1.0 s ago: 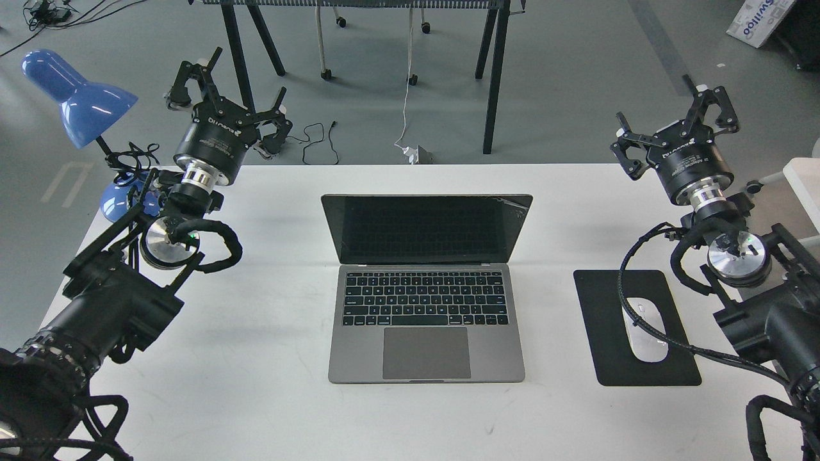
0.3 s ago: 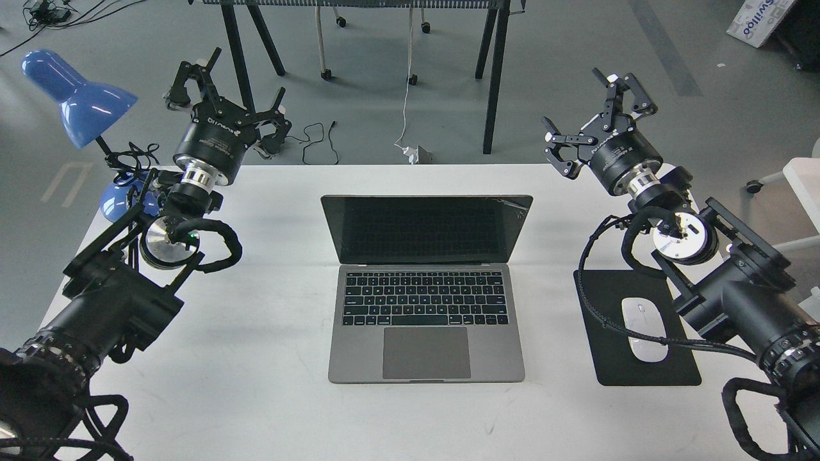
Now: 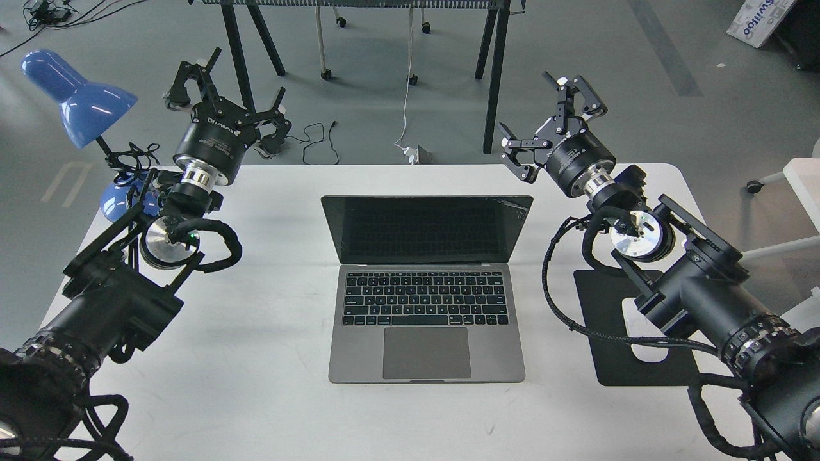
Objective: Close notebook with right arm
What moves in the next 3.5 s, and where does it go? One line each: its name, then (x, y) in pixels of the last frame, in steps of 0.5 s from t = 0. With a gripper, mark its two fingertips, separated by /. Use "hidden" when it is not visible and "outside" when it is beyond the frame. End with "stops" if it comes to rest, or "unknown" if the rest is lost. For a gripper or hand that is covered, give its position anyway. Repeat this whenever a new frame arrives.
gray laptop: (427, 287) (427, 298) (427, 323) stops
robot's right gripper: (543, 79)/(501, 125) (504, 108)/(469, 159) (494, 159)/(468, 212) (469, 230)/(458, 282) (468, 273)/(469, 321) (471, 236)/(466, 285) (591, 69)/(548, 122) (683, 63)/(619, 100)

